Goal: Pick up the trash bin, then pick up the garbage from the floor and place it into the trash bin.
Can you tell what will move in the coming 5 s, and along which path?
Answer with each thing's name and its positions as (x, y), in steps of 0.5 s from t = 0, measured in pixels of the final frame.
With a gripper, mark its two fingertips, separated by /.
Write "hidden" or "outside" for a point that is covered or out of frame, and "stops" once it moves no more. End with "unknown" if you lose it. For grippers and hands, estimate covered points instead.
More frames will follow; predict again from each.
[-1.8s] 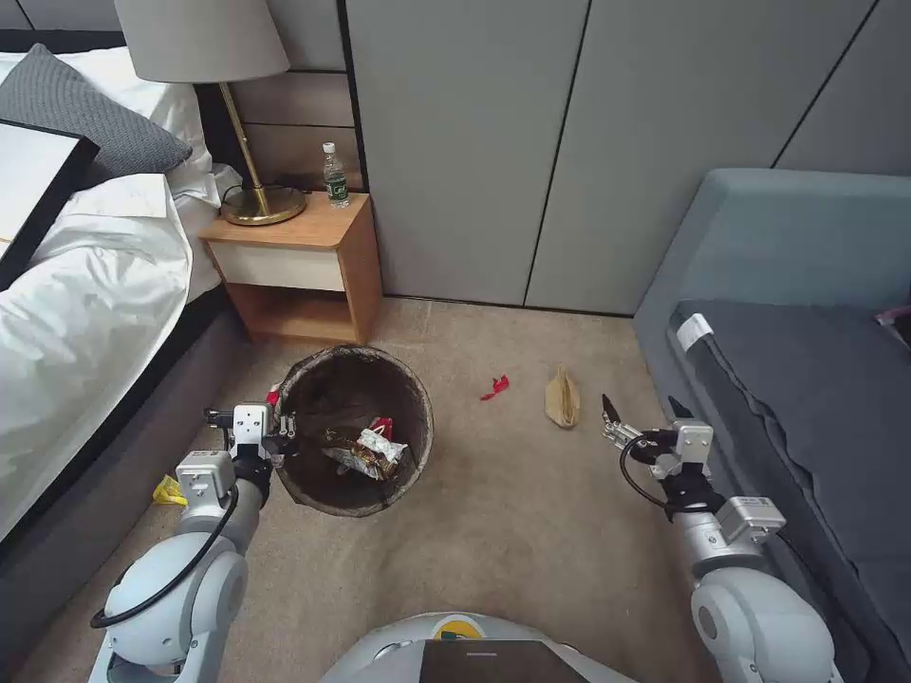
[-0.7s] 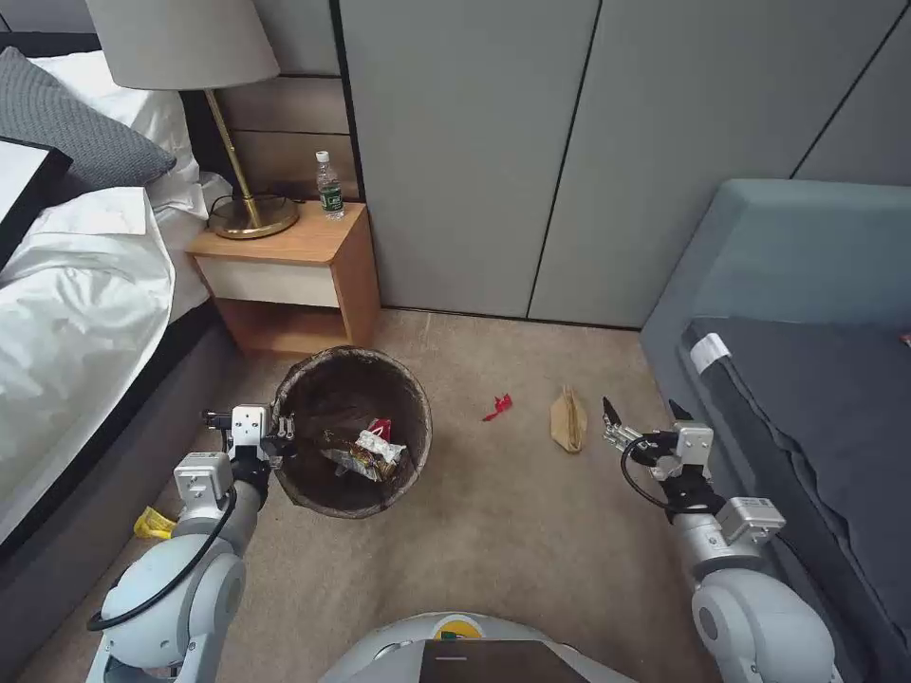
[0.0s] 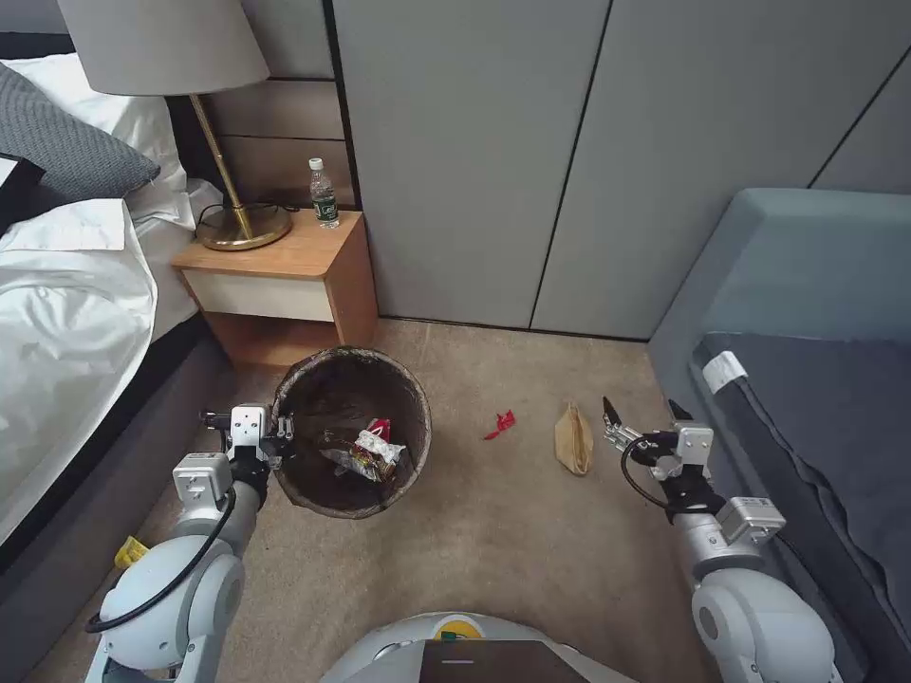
brown paper bag: (574, 440) (579, 455) (584, 471) (589, 485) stops
small red snack wrapper: (503, 424) (505, 440) (507, 452) (510, 465) stops
robot's right gripper: (669, 404)/(607, 401) (670, 405)/(607, 401) (670, 404)/(607, 401) (663, 409)/(602, 405) (646, 429)/(593, 420) (630, 451)/(582, 441) (616, 466)/(571, 456) (619, 484)/(575, 472) (614, 489)/(571, 477) (602, 492)/(579, 486) (591, 492)/(591, 492)

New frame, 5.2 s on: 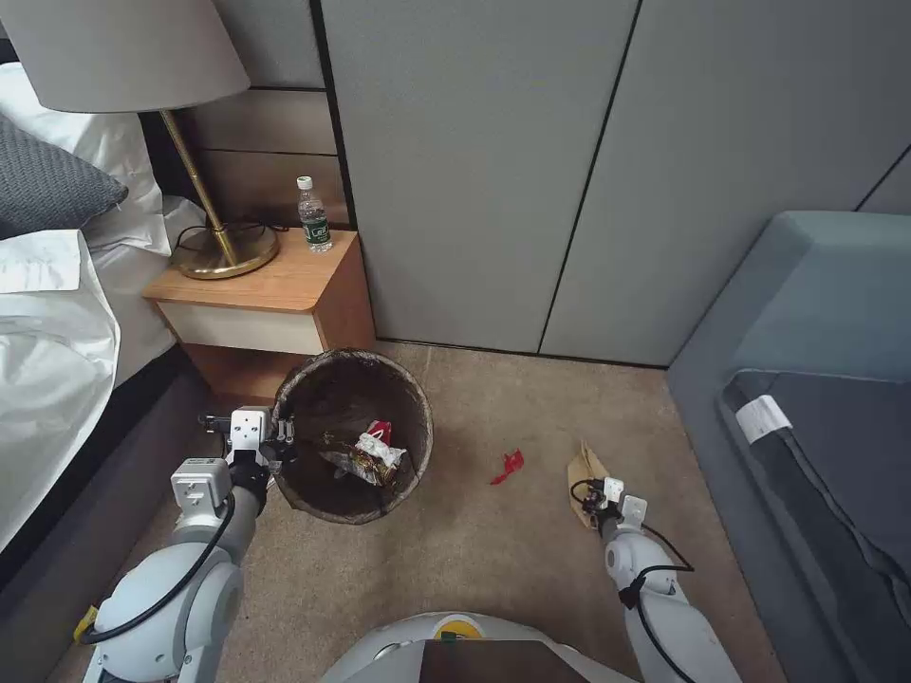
brown paper bag: (589, 487) (598, 453) (591, 384) (539, 343) (455, 332) (389, 357) (357, 387) (345, 408) (346, 433) stops
robot's right gripper: (591, 493)/(591, 493) (607, 467)/(607, 467) (603, 384)/(603, 384) (554, 345)/(554, 345) (475, 340)/(475, 340) (407, 367)/(406, 367) (374, 394)/(374, 394) (364, 409)/(356, 417) (380, 395)/(347, 431) (405, 363)/(356, 407) (473, 318)/(422, 347)

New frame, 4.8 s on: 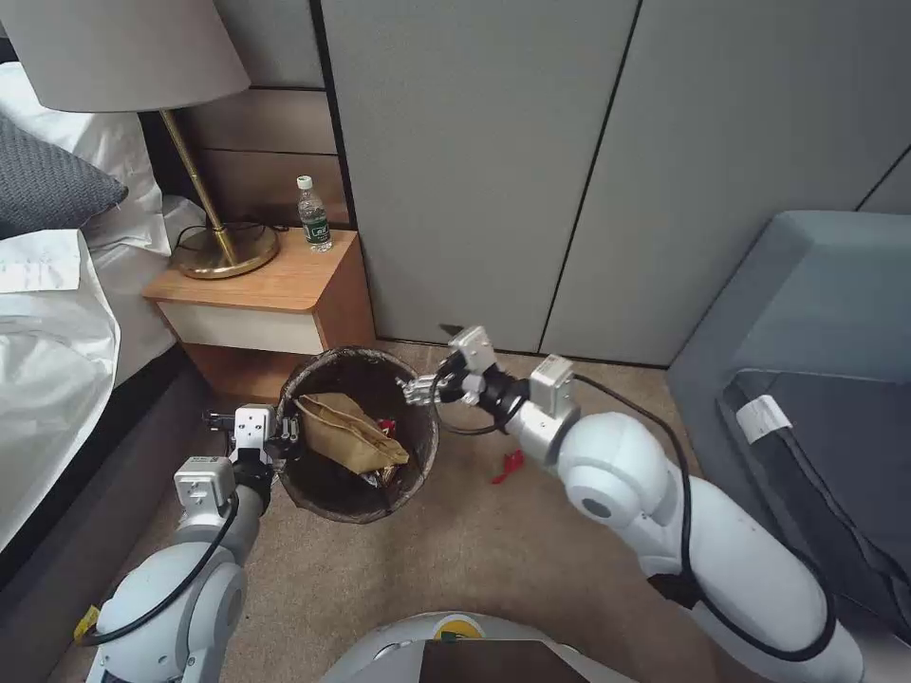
robot's right gripper: (441, 331)/(390, 368) (516, 320)/(466, 341) (548, 352)/(500, 363) (550, 396)/(507, 399) (550, 429)/(508, 429) (538, 444)/(497, 444) (534, 455)/(495, 454) (531, 455)/(491, 453) (529, 463)/(490, 460) stops

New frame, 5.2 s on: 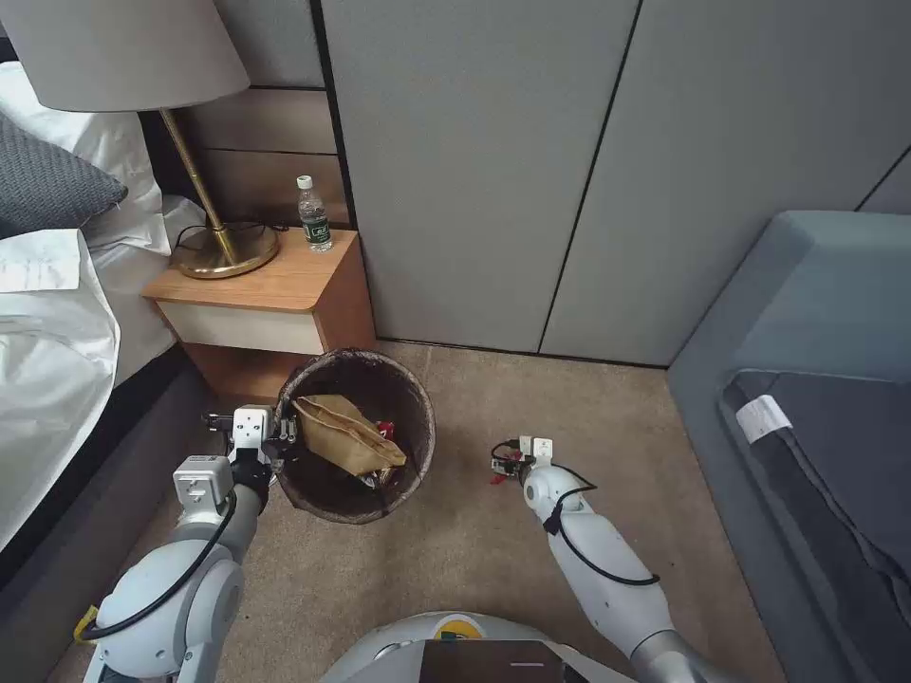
small red snack wrapper: (510, 465) (511, 464) (512, 465) (515, 453) (514, 410) (484, 374) (420, 371) (370, 379) (355, 382) (365, 411) (394, 467)
robot's right gripper: (532, 463)/(494, 460) (525, 463)/(502, 461) (512, 464)/(510, 464) (513, 461)/(513, 461) (515, 399)/(515, 399) (479, 367)/(479, 367) (412, 376)/(412, 377) (361, 391)/(360, 391) (353, 394)/(351, 395) (364, 384)/(335, 408) (379, 377)/(329, 417)

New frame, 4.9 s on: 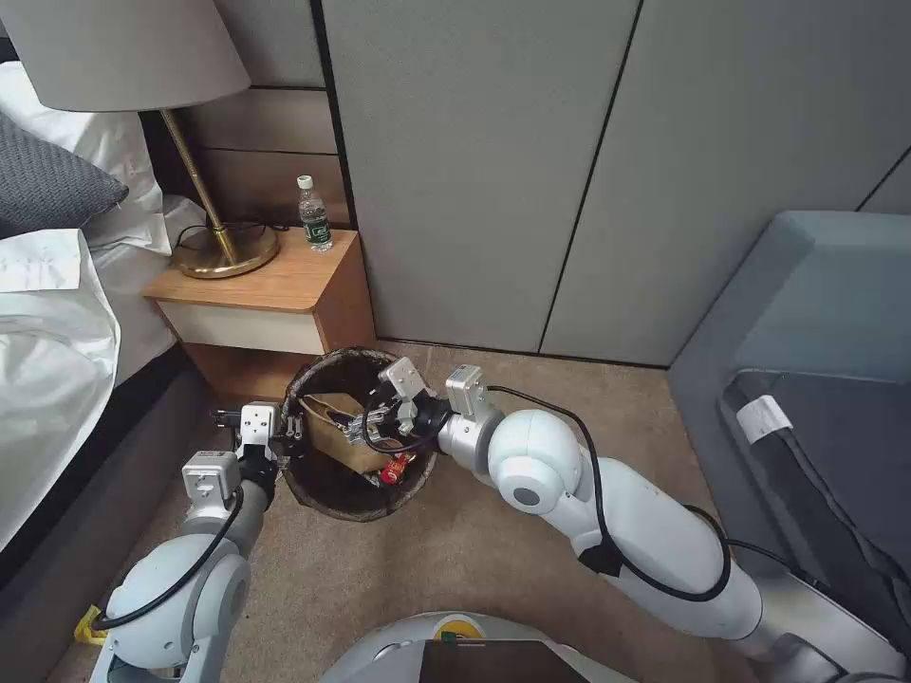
robot's right gripper: (378, 378)/(329, 417) (383, 367)/(333, 406) (424, 337)/(372, 368) (519, 322)/(466, 341) (614, 370)/(549, 375) (648, 412)/(578, 410) (656, 420)/(584, 417) (653, 420)/(582, 417) stops

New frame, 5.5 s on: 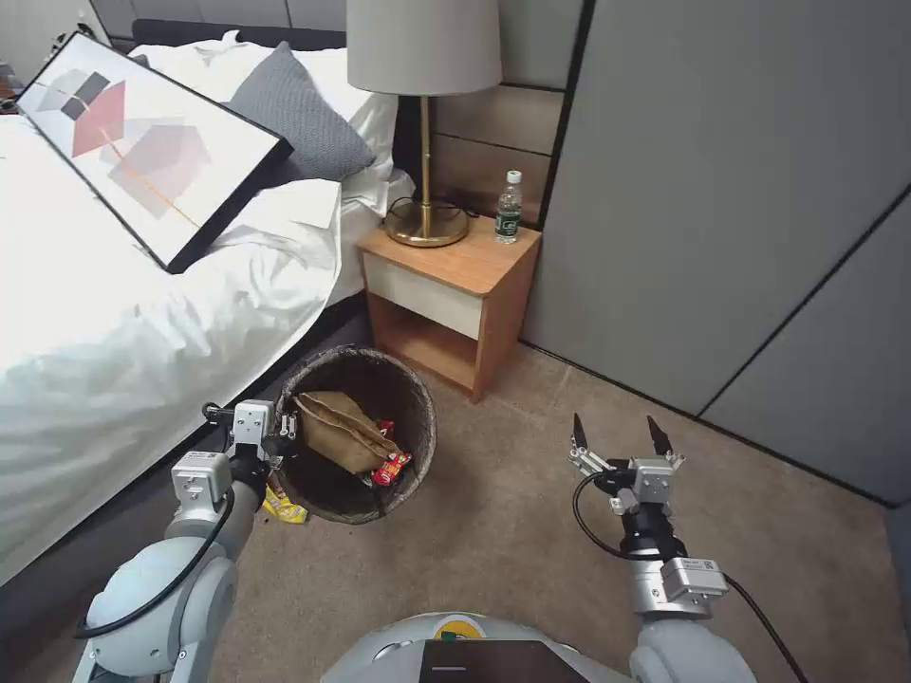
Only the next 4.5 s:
robot's right gripper: (646, 421)/(577, 418) (646, 423)/(577, 420) (646, 423)/(578, 419) (646, 423)/(577, 420) (644, 425)/(576, 421) (630, 418)/(568, 418) (605, 380)/(550, 386) (568, 378)/(523, 395) (546, 382)/(507, 401) (537, 399)/(500, 413)

